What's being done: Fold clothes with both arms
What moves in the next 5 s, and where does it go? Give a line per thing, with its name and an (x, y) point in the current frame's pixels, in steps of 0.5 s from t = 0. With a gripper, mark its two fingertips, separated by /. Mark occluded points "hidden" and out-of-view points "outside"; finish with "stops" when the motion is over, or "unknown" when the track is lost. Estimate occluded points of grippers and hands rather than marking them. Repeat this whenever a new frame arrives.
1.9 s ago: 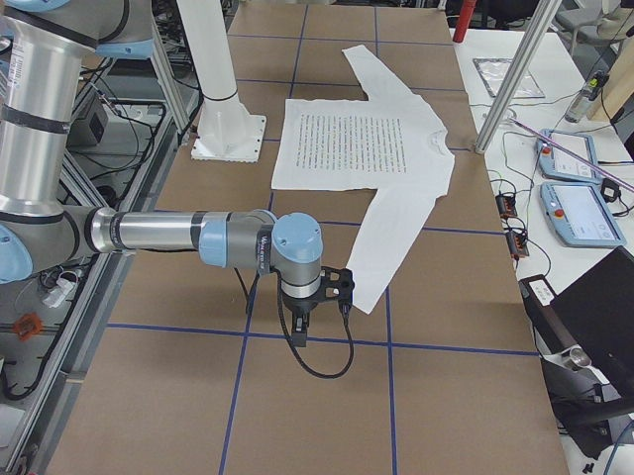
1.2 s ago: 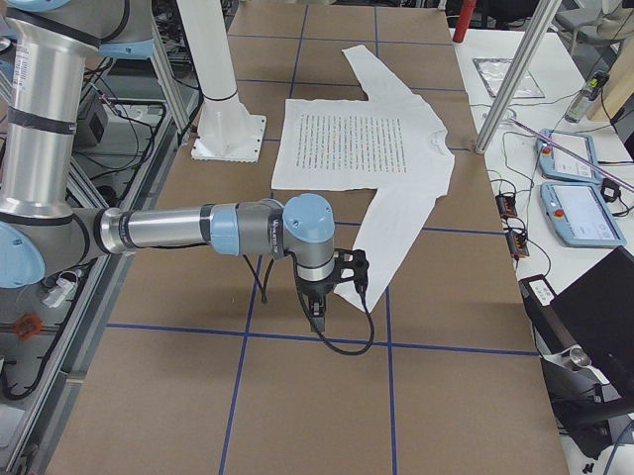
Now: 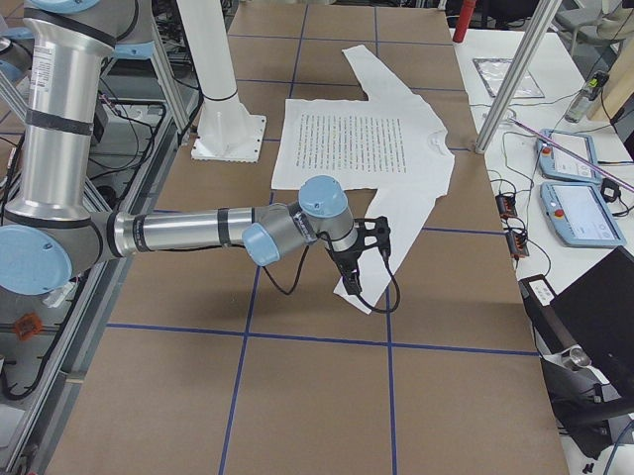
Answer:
white long-sleeve printed shirt: (372, 161) (372, 161) (372, 161) (372, 161) (372, 161) (372, 161) (371, 156) (370, 150) (368, 145) (365, 141) (364, 140)
robot's right gripper: (357, 257)/(358, 288) (354, 269)/(352, 295) (348, 280)/(346, 301) (345, 281)/(344, 301) (344, 285)/(343, 300) (346, 289)/(346, 290) (367, 252)/(367, 253) (401, 176)/(401, 176) (412, 118)/(412, 119) (403, 95)/(403, 96) (390, 94)/(390, 94)

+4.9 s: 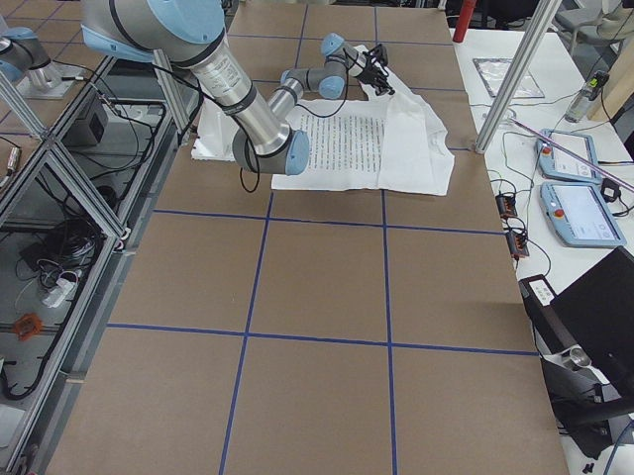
robot's left gripper: outside outside outside outside outside outside (367, 7)/(361, 16) (361, 29)/(355, 38) (354, 42)/(347, 51) (348, 48)/(342, 56) (346, 51)/(342, 56)
robot's right gripper: (393, 93)/(393, 94) (382, 96)/(382, 96) (373, 91)/(373, 92) (371, 79)/(372, 91) (388, 90)/(388, 106) (400, 102)/(400, 119) (406, 126)/(408, 148) (400, 148)/(406, 171) stops

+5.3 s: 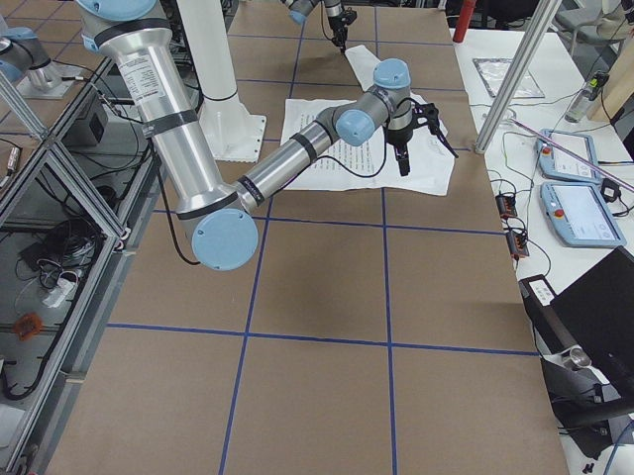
robot's left gripper: (345, 53)/(343, 55) (352, 50)/(352, 50) (374, 40)/(374, 40) (397, 52)/(397, 53) (406, 89)/(406, 89) (380, 125)/(380, 125) (361, 139)/(360, 142) (368, 109)/(362, 116) (376, 70)/(366, 76) (376, 60)/(365, 66) (376, 60)/(365, 66)
robot's right gripper: (399, 152)/(404, 175) (399, 151)/(404, 174) (399, 151)/(404, 174) (399, 152)/(404, 174) (400, 152)/(405, 175) (400, 153)/(405, 176) (400, 153)/(405, 176) (396, 142)/(398, 163) (394, 137)/(393, 154) (385, 146)/(383, 159) (382, 151)/(380, 162)

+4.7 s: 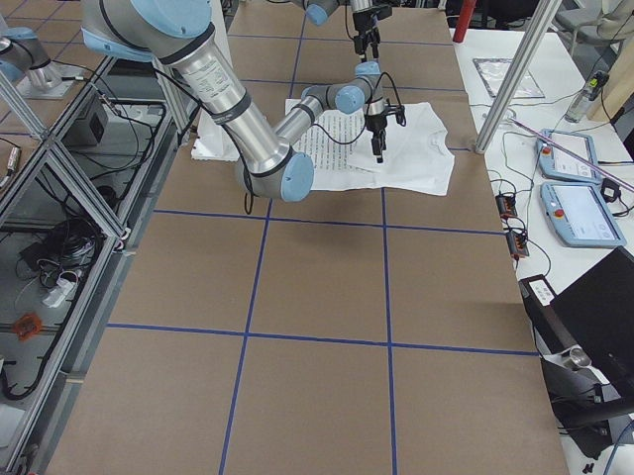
robot's left gripper: (376, 60)/(365, 66) (375, 60)/(365, 66) (374, 59)/(364, 66) (374, 59)/(364, 66) (374, 60)/(364, 66) (374, 60)/(364, 66) (374, 60)/(364, 66) (373, 59)/(363, 65) (364, 53)/(355, 60) (341, 47)/(335, 54) (313, 67)/(309, 75)
robot's right gripper: (384, 151)/(381, 162) (382, 150)/(380, 161) (380, 153)/(377, 163) (375, 158)/(372, 167) (373, 163)/(371, 171) (369, 173)/(369, 178) (367, 187)/(369, 192) (365, 158)/(369, 168) (348, 135)/(350, 150) (319, 142)/(317, 160) (295, 149)/(291, 167)

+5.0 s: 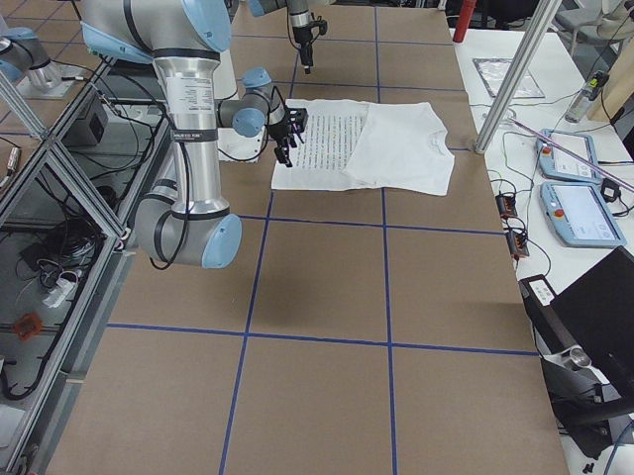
robot's left gripper: (313, 67)/(310, 74) (299, 88)/(297, 95) (294, 94)/(293, 100) (291, 98)/(290, 103) (290, 100)/(288, 106) (289, 103)/(289, 104) (292, 100)/(292, 100) (294, 95)/(294, 96) (297, 94)/(297, 94) stops
robot's right gripper: (295, 149)/(291, 167) (293, 151)/(289, 169) (293, 151)/(289, 169) (293, 151)/(289, 169) (293, 152)/(289, 169) (293, 152)/(289, 170) (291, 157)/(286, 175) (284, 168)/(279, 186) (275, 179)/(270, 194) stops

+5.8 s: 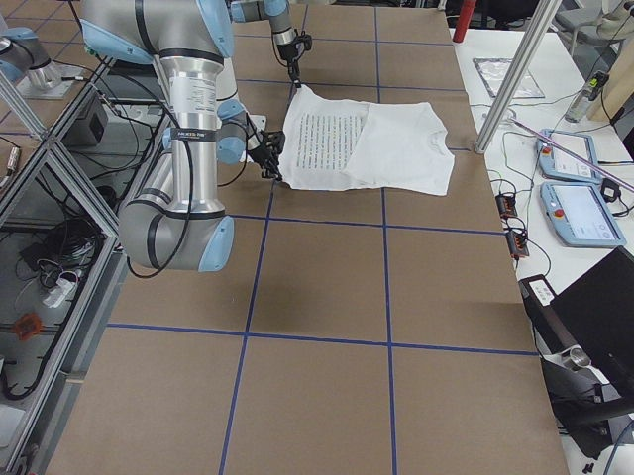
white long-sleeve printed shirt: (364, 144) (350, 137) (345, 133) (356, 136) (368, 138) (370, 140) (371, 142) stops
robot's left gripper: (300, 89)/(300, 89) (287, 64)/(287, 64) (288, 52)/(288, 52) (333, 44)/(333, 45) (365, 49)/(365, 49) (381, 69)/(381, 69) (390, 86)/(390, 87) (391, 88)/(391, 90) (371, 74)/(368, 84) (344, 89)/(341, 98) (332, 100)/(331, 107)
robot's right gripper: (281, 179)/(281, 180) (271, 157)/(271, 157) (281, 133)/(281, 133) (321, 123)/(321, 123) (360, 129)/(360, 130) (388, 140)/(388, 140) (399, 162)/(399, 162) (400, 165)/(400, 168) (398, 156)/(398, 169) stops

